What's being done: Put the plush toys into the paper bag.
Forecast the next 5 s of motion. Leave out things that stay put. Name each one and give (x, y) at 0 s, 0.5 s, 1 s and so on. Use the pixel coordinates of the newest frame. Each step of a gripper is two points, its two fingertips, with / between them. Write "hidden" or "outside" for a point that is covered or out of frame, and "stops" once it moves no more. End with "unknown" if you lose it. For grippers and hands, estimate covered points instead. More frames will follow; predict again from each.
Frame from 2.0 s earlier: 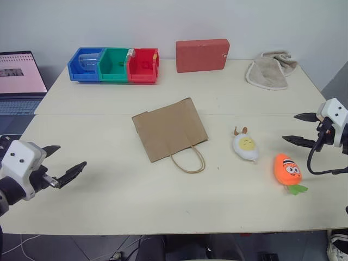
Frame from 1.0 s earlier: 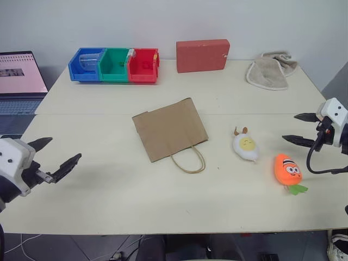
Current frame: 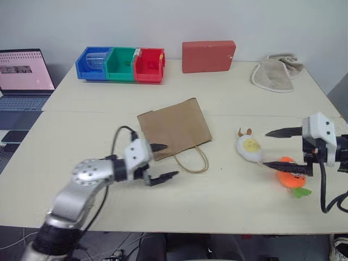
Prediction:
brown paper bag: (175, 130) (175, 130) (175, 130) (175, 130) (175, 126) (176, 126) (175, 124) (172, 122) (172, 120) (178, 122) (177, 124)
left gripper: (168, 146)/(179, 172) (182, 152)/(189, 171) (196, 158)/(198, 169) (195, 156)/(196, 159) (193, 134)/(194, 136) (196, 125)/(197, 127) (187, 88)/(189, 91) (181, 63)/(182, 65) (188, 92)/(189, 95) (196, 110)/(197, 112) (196, 119)/(197, 121)
right gripper: (265, 135)/(263, 163) (262, 142)/(261, 172) (260, 150)/(259, 181) (253, 147)/(249, 174) (207, 154)/(206, 157) (185, 143)/(184, 146) (183, 145)/(182, 147) (183, 145)/(182, 147) (180, 139)/(179, 141) (227, 128)/(221, 140) (244, 137)/(238, 150)

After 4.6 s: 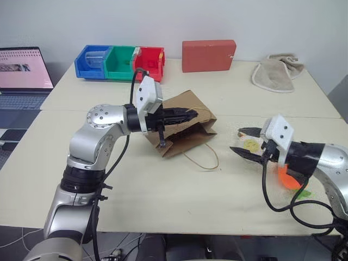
fried egg plush toy: (249, 148) (248, 147) (242, 149) (216, 159) hidden hidden (172, 136) stops
orange carrot plush toy: (292, 176) (292, 176) (292, 176) (292, 176) (292, 176) (292, 176) (292, 176) (292, 176) (292, 176) (291, 175) (282, 170)
left gripper: (197, 113)/(197, 115) (196, 121)/(197, 123) (195, 126)/(196, 128) (196, 122)/(197, 124) (197, 117)/(199, 119) (197, 111)/(198, 114) (195, 109)/(196, 111) (196, 113)/(197, 115) (198, 121)/(199, 123) stops
right gripper: (238, 130)/(229, 147) (246, 139)/(241, 151) (247, 149)/(246, 156) (224, 158)/(226, 165) (194, 148)/(194, 153) (173, 138)/(171, 141) (180, 131)/(173, 146) (202, 129)/(191, 154) (273, 146)/(257, 166) (302, 159)/(289, 172) (284, 165)/(281, 169)

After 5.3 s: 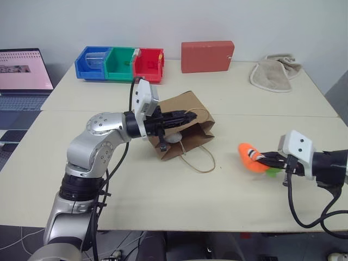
brown paper bag: (177, 125) (177, 123) (176, 123) (175, 123) (175, 123) (175, 123) (175, 123) (175, 123) (182, 120) (190, 127) (191, 135)
fried egg plush toy: (172, 136) (172, 134) (170, 130) (168, 127) (167, 127) (167, 127) (167, 127) (167, 127) (177, 127) (188, 138) hidden
orange carrot plush toy: (256, 160) (193, 146) (191, 131) (187, 127) (187, 125) (190, 124) (190, 124) (190, 124) (199, 120) (206, 120) (201, 127)
left gripper: (196, 114)/(197, 116) (194, 108)/(195, 110) (190, 109)/(191, 111) (190, 102)/(191, 104) (190, 101)/(191, 103) (191, 101)/(192, 103) (191, 104)/(192, 107) (191, 104)/(192, 107) (186, 86)/(187, 88) (184, 71)/(185, 73) (185, 69)/(191, 79)
right gripper: (258, 154)/(256, 160) (196, 142)/(194, 147) (190, 129)/(188, 133) (185, 126)/(183, 130) (191, 118)/(181, 135) (194, 118)/(188, 150) (222, 135)/(209, 153) (209, 150)/(202, 158) (220, 128)/(217, 133) (231, 108)/(230, 110) (224, 111)/(221, 114)

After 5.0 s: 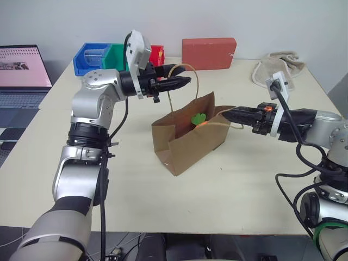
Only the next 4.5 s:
brown paper bag: (191, 135) (191, 135) (191, 135) (193, 137) (195, 138) (195, 138) (197, 138) (203, 137) (213, 143) (214, 143)
orange carrot plush toy: (201, 127) (201, 127) (201, 127) (201, 128) (202, 129) (203, 129) hidden hidden hidden (223, 141)
left gripper: (185, 69)/(191, 79) (155, 86)/(164, 106) (150, 115)/(160, 135) (160, 126)/(169, 148) (166, 132)/(177, 155) (173, 131)/(187, 151) (176, 136)/(183, 144) (181, 134)/(182, 136) (190, 135)/(192, 136) (176, 132)/(178, 149)
right gripper: (224, 111)/(221, 114) (263, 92)/(252, 107) (250, 114)/(247, 141) (240, 128)/(241, 160) (237, 132)/(237, 164) (231, 133)/(232, 167) (231, 132)/(228, 165) (245, 128)/(238, 160) (268, 131)/(256, 163) (271, 129)/(259, 160)

